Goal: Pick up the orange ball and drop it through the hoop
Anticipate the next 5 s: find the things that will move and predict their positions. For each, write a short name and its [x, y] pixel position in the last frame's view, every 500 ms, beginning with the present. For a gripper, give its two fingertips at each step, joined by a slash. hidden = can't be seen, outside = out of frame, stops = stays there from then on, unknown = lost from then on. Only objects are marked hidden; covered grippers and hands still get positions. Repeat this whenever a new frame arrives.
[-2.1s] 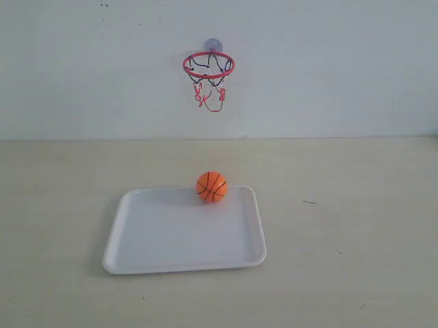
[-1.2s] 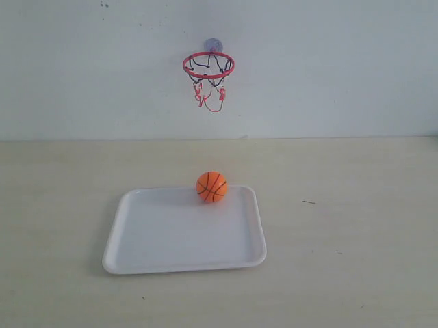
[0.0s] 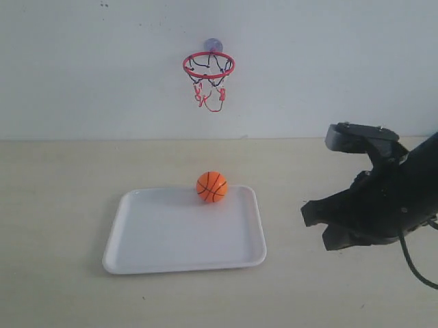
small orange basketball: [211, 187] [211, 187] [211, 187] [211, 187] [211, 187] [211, 187] [211, 187] [211, 187] [205, 187] [201, 182] [204, 169]
robot's right gripper: [326, 241]/[329, 241] [327, 250]/[329, 249] [318, 236]/[321, 236] [318, 239]/[334, 238] [295, 240]/[358, 235] [243, 178]/[297, 171] [187, 170]/[233, 164] [190, 180]/[234, 175] [191, 179]/[225, 176] [184, 195]/[218, 190] [188, 194]/[214, 190]

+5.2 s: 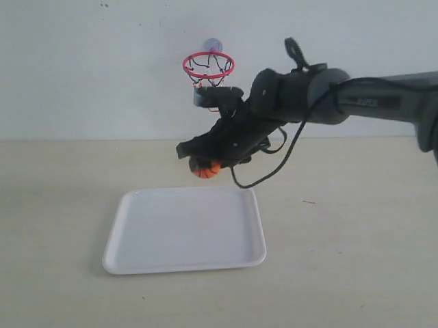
small orange basketball: [206, 163] [240, 71] [222, 45] [206, 28] [199, 47] [197, 73] [202, 108] [208, 135] [209, 142] [208, 150] [207, 154]
robot's right gripper: [191, 172]/[218, 169] [228, 69]/[248, 84] [200, 14]/[218, 35] [198, 16]/[217, 35] [198, 24]/[218, 44] [194, 20]/[223, 49] [196, 20]/[224, 48] [220, 30]/[224, 37] [245, 72]/[245, 72] [249, 174]/[249, 174] outside

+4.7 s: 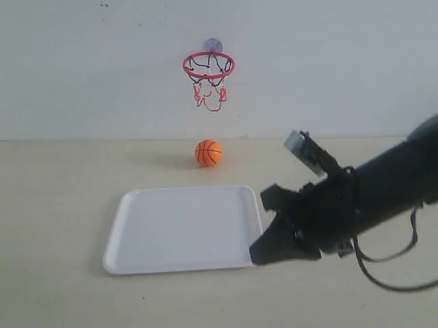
robot's right gripper: [251, 252]/[251, 252] outside outside outside [375, 325]/[376, 325] outside outside outside stops

